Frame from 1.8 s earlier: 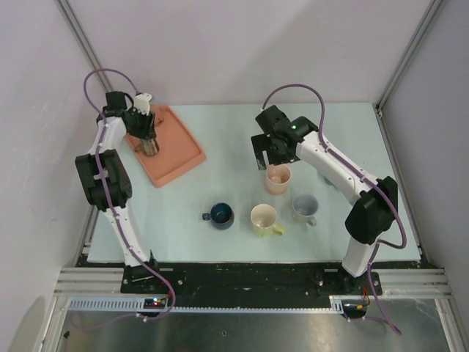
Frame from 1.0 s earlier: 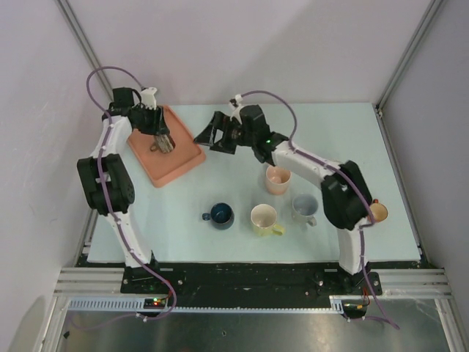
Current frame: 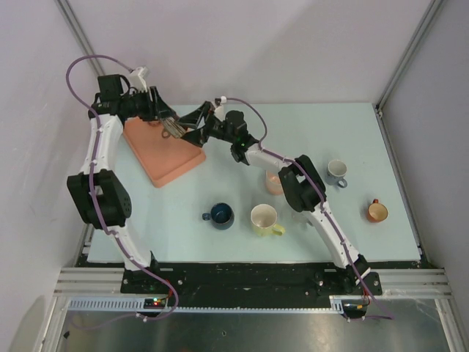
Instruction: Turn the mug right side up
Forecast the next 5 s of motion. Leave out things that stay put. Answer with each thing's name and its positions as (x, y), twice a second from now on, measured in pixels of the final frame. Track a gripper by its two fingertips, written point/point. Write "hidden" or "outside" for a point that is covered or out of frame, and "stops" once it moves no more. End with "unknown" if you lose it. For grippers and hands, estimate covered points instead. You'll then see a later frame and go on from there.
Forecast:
brown striped mug: (173, 128) (179, 129) (201, 149) (236, 169) (249, 193) (250, 194) (251, 193) (250, 190) stops
salmon mug with white interior: (155, 117) (155, 117) (155, 117) (155, 117) (155, 117) (155, 117) hidden (152, 113) (149, 114) (143, 119) (142, 119)
robot's left gripper: (168, 113)/(175, 113) (171, 111)/(176, 110) (154, 110)/(174, 110) (133, 112)/(156, 117) (131, 109)/(153, 120) (138, 97)/(154, 114) (162, 86)/(169, 105) (166, 97)/(167, 114) (161, 106)/(161, 114) (158, 121)/(158, 128) (153, 103)/(157, 121)
robot's right gripper: (175, 122)/(179, 136) (179, 123)/(179, 123) (199, 134)/(199, 134) (230, 171)/(230, 171) (244, 200)/(245, 200) (240, 205)/(253, 193) (238, 207)/(256, 191) (242, 204)/(261, 189) (239, 196)/(258, 180) (240, 195)/(259, 179) (245, 195)/(265, 179)

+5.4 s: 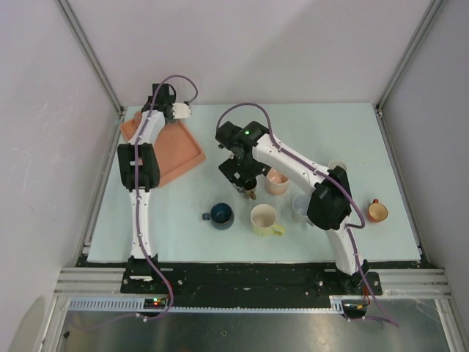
salmon mug with white interior: (141, 119) (138, 120) (138, 117) (146, 122) (164, 135) (179, 127) (185, 128) (205, 138) (207, 173) hidden hidden
robot's left gripper: (152, 103)/(154, 118) (148, 108)/(148, 118) (147, 110)/(147, 110) (149, 111)/(149, 111) (163, 122)/(163, 122) (175, 116)/(175, 116) (183, 116)/(183, 116) (174, 115)/(192, 119) (136, 121)/(158, 122) (127, 132)/(150, 134) (123, 137)/(147, 138)
robot's right gripper: (245, 191)/(264, 175) (243, 188)/(263, 172) (243, 188)/(263, 172) (244, 182)/(265, 167) (214, 156)/(236, 149) (189, 123)/(204, 128) (182, 123)/(188, 126) (192, 137)/(193, 137) (199, 193)/(200, 191) (191, 239)/(191, 238) (191, 247)/(190, 240)

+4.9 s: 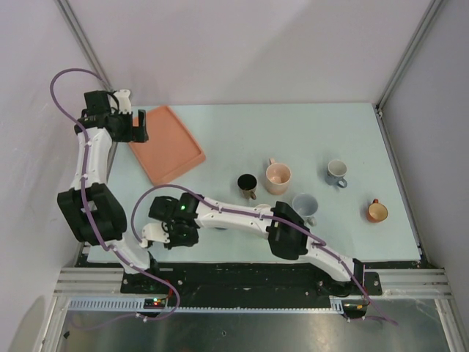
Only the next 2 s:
robot's left gripper: (123, 137)/(147, 138) (123, 137)/(147, 138) (134, 137)/(157, 139) (132, 164)/(160, 172) (130, 186)/(157, 186)
robot's right gripper: (190, 245)/(190, 243) (185, 243)/(181, 221) (263, 154)/(282, 142) (344, 175)/(368, 183) (343, 195)/(364, 205)

